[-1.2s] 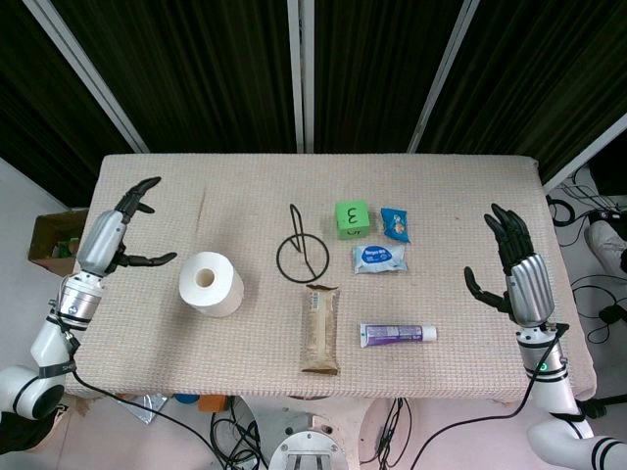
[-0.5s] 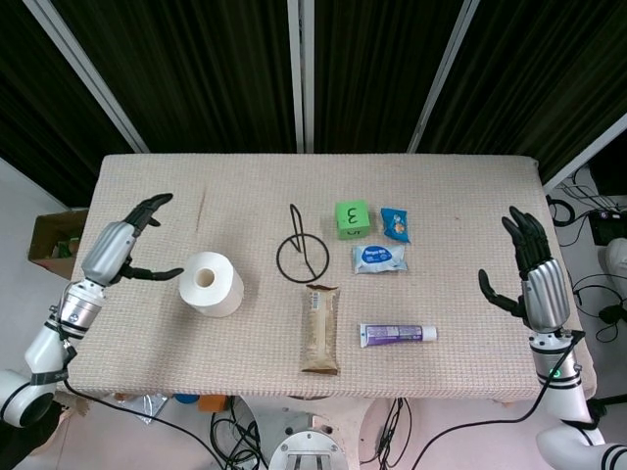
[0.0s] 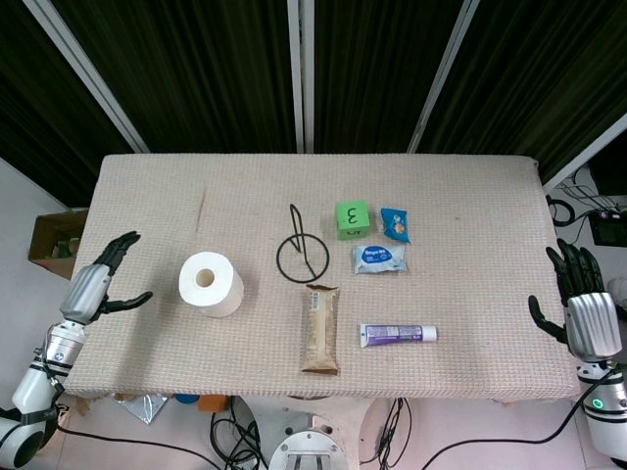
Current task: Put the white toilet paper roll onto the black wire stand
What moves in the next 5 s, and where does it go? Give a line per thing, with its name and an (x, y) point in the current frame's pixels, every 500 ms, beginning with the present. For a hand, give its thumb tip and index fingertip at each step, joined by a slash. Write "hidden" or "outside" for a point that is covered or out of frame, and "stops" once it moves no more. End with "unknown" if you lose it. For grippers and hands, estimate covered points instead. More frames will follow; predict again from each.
white toilet paper roll: (212, 284) (212, 284) (212, 284) (214, 283) (215, 280) (206, 261) (193, 219) (230, 167) (279, 188) (291, 197) (293, 209)
left robot hand: (152, 294)/(139, 235) (172, 312)/(158, 255) (197, 314)/(184, 255) (216, 312)/(204, 250) (222, 308)/(209, 245) (212, 291)/(197, 225) (201, 253)/(179, 179) (238, 207)/(218, 117) (285, 223)/(275, 139) (296, 230)/(291, 151) (296, 241)/(293, 166)
right robot hand: (531, 296)/(547, 248) (535, 311)/(544, 263) (534, 316)/(543, 268) (537, 316)/(546, 268) (539, 315)/(549, 267) (540, 314)/(550, 267) (541, 312)/(551, 265) (542, 310)/(553, 263) (546, 312)/(558, 264) stops

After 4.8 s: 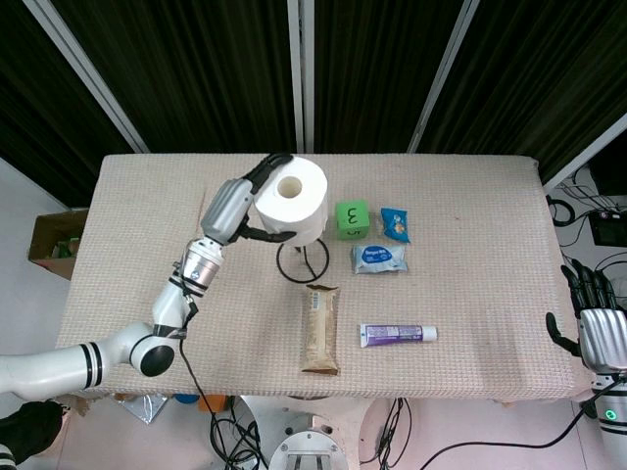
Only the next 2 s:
white toilet paper roll: (292, 202) (294, 220) (295, 227) (299, 239) (302, 246)
left robot hand: (296, 234)/(292, 157) (297, 250)/(295, 180) (296, 256)/(295, 185) (283, 254)/(281, 182) (188, 291)/(182, 223)

